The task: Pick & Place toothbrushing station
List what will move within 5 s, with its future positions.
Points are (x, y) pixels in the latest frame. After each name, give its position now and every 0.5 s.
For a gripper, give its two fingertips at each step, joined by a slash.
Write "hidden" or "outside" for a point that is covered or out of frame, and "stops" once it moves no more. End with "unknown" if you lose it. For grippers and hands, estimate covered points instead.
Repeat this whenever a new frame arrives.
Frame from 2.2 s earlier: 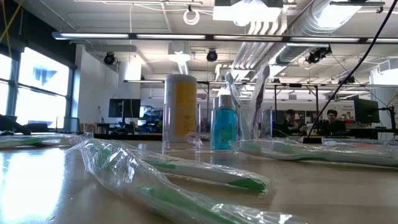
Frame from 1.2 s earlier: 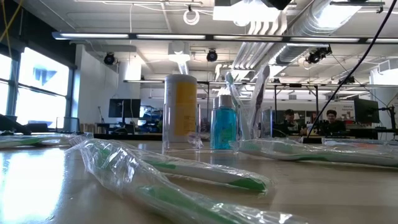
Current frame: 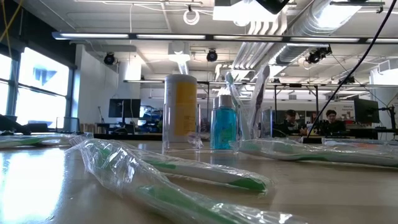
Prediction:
blue mouthwash bottle: hidden hidden hidden hidden hidden hidden hidden (299, 2) (284, 5) (260, 7) (219, 18)
robot's left gripper: outside outside outside outside outside outside outside outside outside outside (205, 12)/(204, 8)
robot's right gripper: outside outside outside outside outside outside outside/(261, 10) outside/(253, 23) outside/(270, 34) (325, 35)/(302, 58) (320, 51)/(313, 46)

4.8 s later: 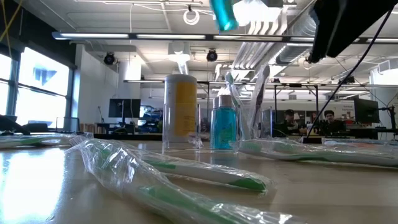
blue mouthwash bottle: (222, 8) (213, 39) (205, 66) (204, 82) (205, 90) (203, 106) (203, 117) (202, 123) stops
robot's left gripper: outside (206, 45)/(207, 41) (205, 57)/(209, 53) (203, 75)/(208, 73) (202, 82)/(207, 79) (202, 98)/(206, 97) (201, 107)/(206, 106) (201, 107)/(207, 106) (208, 91)/(213, 89) (181, 53)/(182, 50) (134, 49)/(130, 48)
robot's right gripper: (327, 58)/(314, 60) (314, 34)/(311, 29) (314, 50)/(312, 40) (312, 50)/(311, 40) (312, 50)/(311, 40) (313, 50)/(311, 41) (312, 50)/(311, 41) (312, 50)/(311, 41) (312, 50)/(310, 41) (323, 59)/(315, 51) (339, 92)/(326, 78)

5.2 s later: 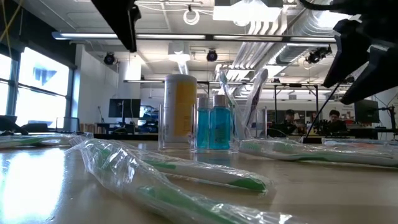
wrapped green toothbrush: (327, 146) (327, 146) (327, 146) (328, 146) (333, 147) (340, 140) (335, 97) (314, 27) (295, 9) (274, 8) (256, 6)
robot's left gripper: (135, 53)/(132, 50) (160, 78)/(161, 74) (163, 73)/(165, 68) (167, 75)/(169, 70) (165, 87)/(167, 82) (165, 95)/(167, 91) (170, 90)/(172, 85) (215, 52)/(218, 43) (228, 13)/outside outside outside
robot's right gripper: (338, 101)/(323, 86) (332, 104)/(318, 92) (332, 121)/(312, 111) (339, 156)/(317, 145) (336, 167)/(323, 158) (330, 155)/(329, 155) (342, 114)/(341, 113) outside outside outside outside

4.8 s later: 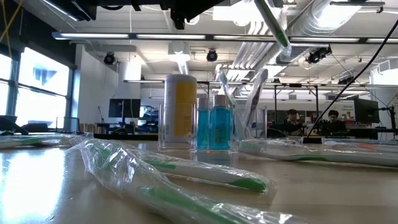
wrapped green toothbrush: (262, 5) (248, 7) (242, 12) (243, 13) (241, 17) (234, 19) (199, 29) (177, 41) (175, 65) (173, 88) (172, 99)
robot's left gripper: outside outside outside outside outside outside outside (183, 20)/(183, 20) (181, 54)/(181, 54) (181, 69)/(182, 69) (186, 80)/(186, 79)
robot's right gripper: outside outside (233, 2)/(233, 2) (233, 3)/(233, 3) outside/(238, 1) outside outside (282, 17)/(280, 13) (287, 22)/(279, 21) stops

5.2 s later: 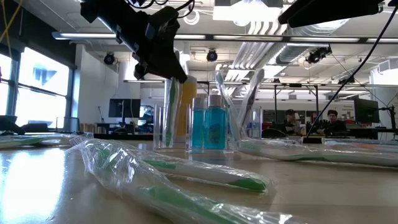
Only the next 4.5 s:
wrapped green toothbrush: (173, 100) (175, 102) (182, 111) stops
wrapped green toothbrush: (323, 154) (323, 154) (323, 154) (323, 154) (323, 154) (323, 154) (323, 154) (322, 156) (323, 148) (326, 139)
robot's left gripper: (184, 81)/(186, 80) (184, 82)/(188, 78) (185, 60)/(188, 54) (181, 27)/(183, 18) (172, 4)/outside outside outside (170, 3)/outside stops
robot's right gripper: (288, 25)/(280, 23) (289, 26)/(280, 23) (309, 31)/(288, 34) (327, 80)/(303, 91) (334, 114)/(311, 123) (349, 119)/(326, 131) (337, 148)/(318, 151) (332, 162)/(324, 163) (335, 158)/(335, 158) (347, 125)/(347, 125)

